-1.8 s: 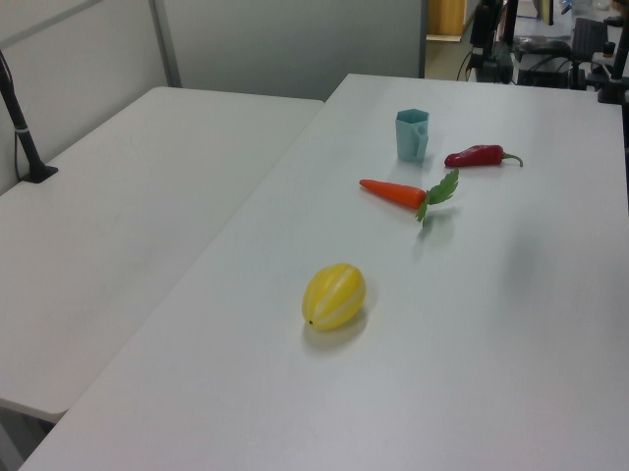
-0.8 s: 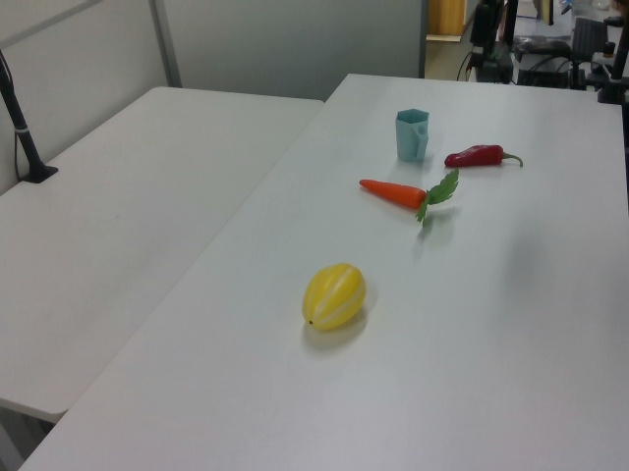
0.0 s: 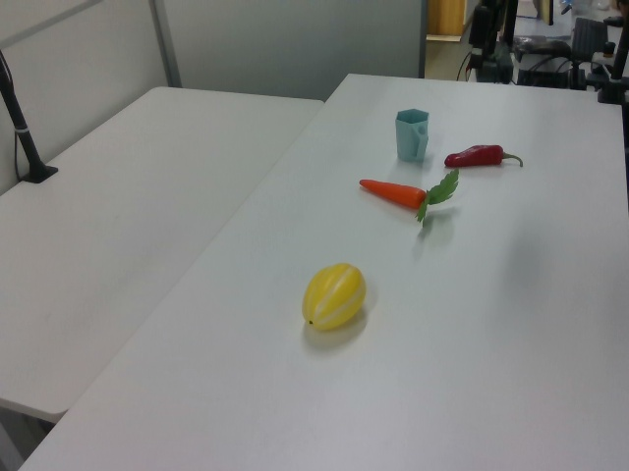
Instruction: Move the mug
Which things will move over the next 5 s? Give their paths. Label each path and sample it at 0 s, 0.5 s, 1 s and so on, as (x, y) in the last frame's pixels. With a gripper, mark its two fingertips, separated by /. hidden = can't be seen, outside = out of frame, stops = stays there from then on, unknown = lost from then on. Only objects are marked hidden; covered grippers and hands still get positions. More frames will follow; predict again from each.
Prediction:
teal hexagonal mug: (412, 135) (412, 135) (412, 135) (412, 135) (412, 135) (412, 135) (412, 135) (414, 135) (413, 134) (410, 133) (408, 119)
gripper: (487, 53)/(475, 68) (496, 55)/(466, 65) (476, 64)/(437, 66) (458, 84)/(421, 86) (453, 99)/(417, 100) (447, 123)/(413, 126) (439, 141)/(412, 146) (431, 153)/(418, 155) (430, 153)/(420, 155) (422, 147)/(414, 149) (420, 140)/(412, 142)

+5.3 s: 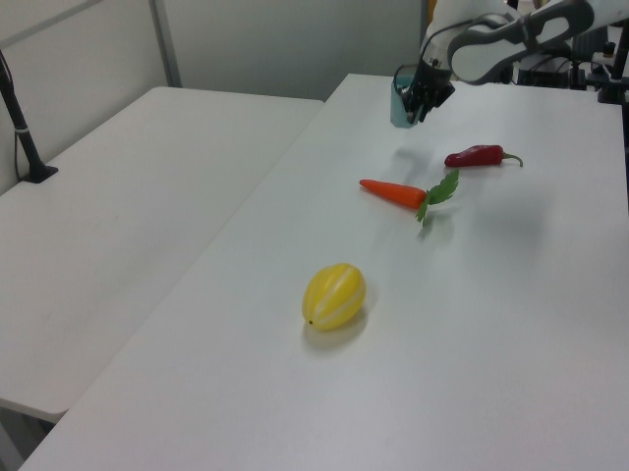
teal hexagonal mug: (406, 102) (405, 69) (427, 71) (466, 122) (484, 172) (479, 199) (476, 210) (482, 215) stops
gripper: (419, 119)/(411, 120) (423, 86)/(414, 88) (453, 77)/(446, 79) (502, 124)/(500, 129) (519, 173)/(519, 179) (511, 200)/(511, 206) (507, 212)/(507, 219) (506, 208)/(509, 224) (505, 181)/(505, 204) (508, 103)/(502, 122) (522, 52)/(509, 68)

